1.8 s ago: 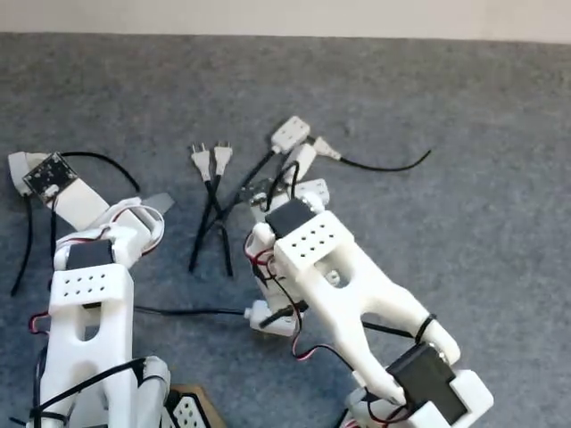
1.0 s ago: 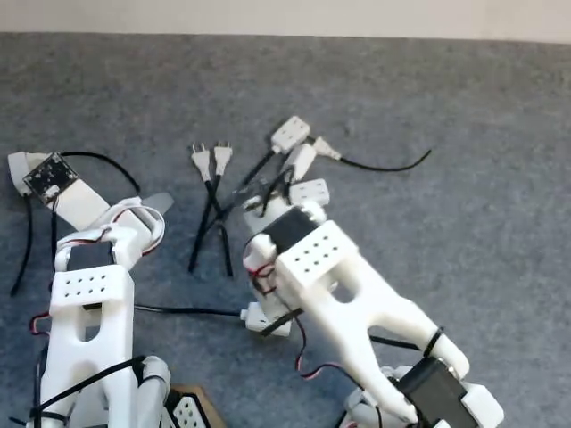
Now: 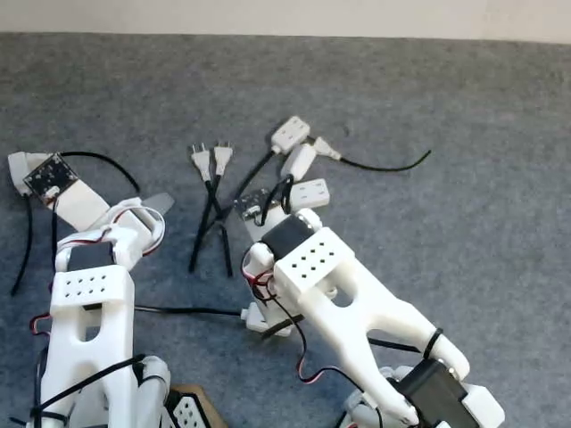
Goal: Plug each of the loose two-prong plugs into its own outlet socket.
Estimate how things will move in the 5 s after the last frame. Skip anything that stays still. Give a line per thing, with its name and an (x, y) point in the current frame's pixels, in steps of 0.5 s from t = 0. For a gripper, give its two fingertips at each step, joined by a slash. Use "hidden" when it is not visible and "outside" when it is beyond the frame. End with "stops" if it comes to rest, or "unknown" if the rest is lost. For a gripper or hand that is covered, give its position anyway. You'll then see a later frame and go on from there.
white outlet socket with straight cord: (268, 319) (268, 319) (268, 319) (268, 321) (270, 324) (271, 326) (271, 326) (271, 326) (280, 306) (288, 287) (297, 267)
white two-prong plug with black cord: (293, 312) (293, 312) (285, 313) (289, 308) (306, 296) (317, 290) hidden hidden hidden hidden hidden
white outlet socket with straight cord: (290, 135) (290, 135) (290, 135) (290, 135) (290, 135) (290, 135) (290, 135) (290, 135) (286, 132) (282, 129) (277, 126)
white outlet socket with thin cord: (298, 163) (298, 163) (298, 163) (298, 163) (298, 163) (298, 163) (298, 163) (298, 163) (297, 154) (296, 145) (294, 136)
left gripper: (170, 198)/(120, 234) (170, 198)/(120, 234) (170, 196)/(120, 234) (171, 197)/(121, 234) (171, 198)/(121, 234) (189, 223)/(142, 249) (234, 282)/(194, 284) (278, 342)/(245, 319) (287, 320)/(258, 299) (295, 299)/(271, 279) (303, 278)/(284, 259)
right gripper: (285, 320)/(293, 304) (285, 320)/(293, 304) (278, 321)/(285, 305) (281, 315)/(289, 299) (298, 303)/(308, 288) (318, 293)/(330, 280) (343, 286)/(358, 278) (368, 278)/(385, 276) (365, 279)/(383, 277) (362, 279)/(381, 277) (360, 280)/(378, 277)

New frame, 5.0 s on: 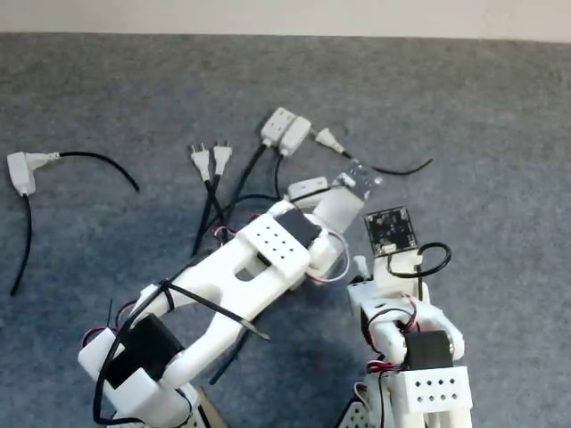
white outlet socket with straight cord: (297, 267) (297, 267) (297, 267) (297, 267) (297, 267) (297, 267) (297, 267) (297, 267) (294, 267) (288, 259) (288, 259)
white two-prong plug with black cord: hidden hidden hidden hidden hidden hidden hidden hidden (305, 254) (299, 246) (299, 244)
left gripper: (303, 278)/(284, 259) (259, 216)/(226, 203) (164, 230)/(132, 232) (161, 244)/(122, 259) (170, 247)/(128, 267) (170, 246)/(128, 267) (170, 246)/(128, 267) (170, 246)/(128, 267) (170, 246)/(128, 267) (170, 246)/(128, 267) (204, 230)/(157, 238)
right gripper: (360, 280)/(378, 277) (361, 281)/(380, 278) (359, 279)/(377, 272) (329, 250)/(344, 240) (309, 244)/(323, 233) (303, 253)/(318, 242) (309, 247)/(323, 235) (307, 253)/(321, 242) (308, 269)/(318, 251) (305, 257)/(318, 239) (335, 257)/(364, 240)

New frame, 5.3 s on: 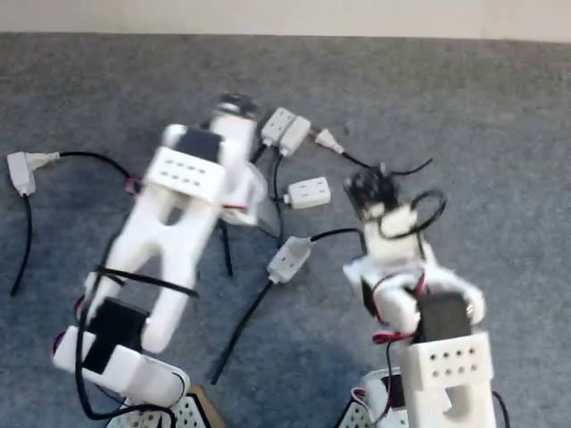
white outlet socket with straight cord: (288, 259) (288, 261) (288, 261) hidden hidden hidden (1, 230) hidden hidden (1, 230) (1, 230)
white two-prong plug with black cord: (299, 244) (305, 247) (306, 249) (240, 202) (161, 140) hidden (1, 197) hidden hidden (1, 197) (1, 197)
left gripper: (277, 234)/(219, 227) (288, 259)/(252, 247) (293, 271)/(270, 255) (229, 220)/(203, 211) (150, 162)/(120, 162) outside outside (89, 134)/(40, 152) (211, 159)/(174, 162) (296, 183)/(267, 172) (319, 198)/(287, 177)
right gripper: (366, 278)/(401, 266) (356, 282)/(388, 274) (350, 285)/(378, 279) (349, 286)/(377, 281) stops

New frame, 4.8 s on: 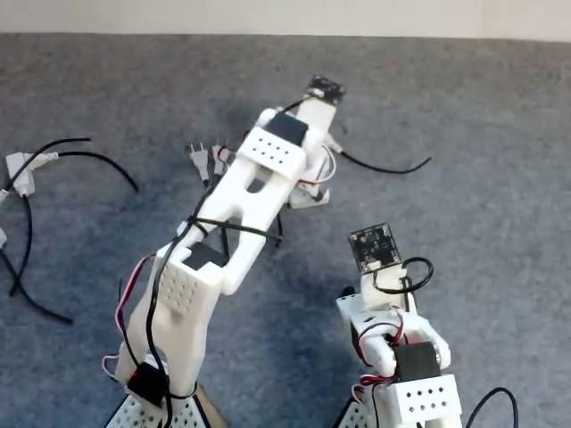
white outlet socket with curved cord: (308, 193) (303, 190) (296, 183) hidden hidden (186, 308) (193, 331) (198, 334) (199, 335) (200, 337) (194, 338)
left gripper: (314, 198)/(285, 178) (313, 197)/(287, 175) (304, 195)/(286, 173) (277, 153)/(256, 138) (184, 151)/(158, 140) (193, 284)/(172, 265) (201, 349)/(185, 322) (203, 310)/(180, 290) (206, 319)/(184, 302) (216, 325)/(182, 303) (213, 350)/(179, 321)

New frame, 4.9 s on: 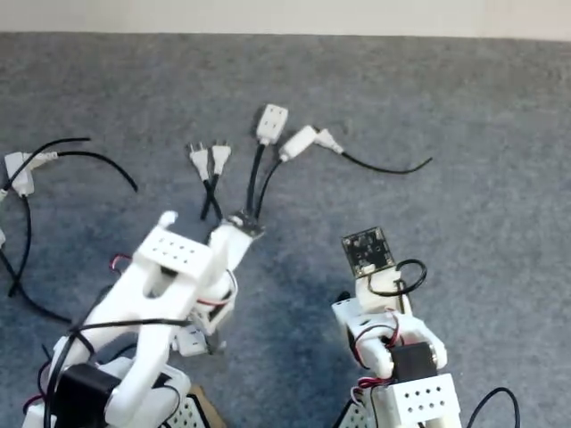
white outlet socket with curved cord: (194, 339) (191, 333) (230, 292) (269, 284) (265, 284) (260, 282) (267, 284) stops
left gripper: (215, 351)/(178, 321) (203, 343)/(181, 319) (243, 301)/(221, 280) (284, 292)/(262, 272) (286, 288)/(259, 270) (284, 287)/(252, 267) (268, 254)/(225, 231) (219, 184)/(171, 176) (200, 169)/(153, 172) (230, 166)/(195, 162) (228, 162)/(210, 159)
right gripper: (344, 295)/(372, 288) (344, 295)/(372, 288) (344, 295)/(372, 288) (344, 295)/(372, 288) (348, 294)/(376, 287) (365, 286)/(393, 282) (366, 285)/(394, 281) (362, 276)/(390, 272) (356, 263)/(384, 258) (358, 283)/(386, 277) (361, 282)/(390, 278)

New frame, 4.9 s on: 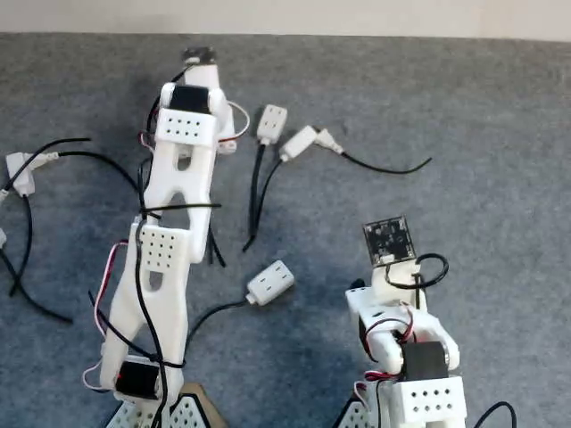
white two-prong plug with black cord: (205, 156) (274, 171) (344, 238) (375, 295) (376, 306) stops
left gripper: (214, 159)/(196, 156) (284, 176)/(266, 169) (354, 251)/(337, 233) (359, 278)/(338, 252) (249, 204)/(213, 195) (168, 172)/(127, 176) (138, 188)/(100, 194) (122, 195)/(85, 202) (115, 196)/(79, 203) (107, 197)/(72, 205) (104, 197)/(70, 205)
right gripper: (358, 283)/(386, 278) (374, 281)/(402, 279) (401, 281)/(429, 284) (416, 282)/(443, 287) (405, 292)/(433, 294) (392, 306)/(414, 296) (385, 318)/(394, 292) (381, 322)/(384, 291) (380, 321)/(382, 294) (380, 320)/(379, 297) (378, 315)/(377, 296)

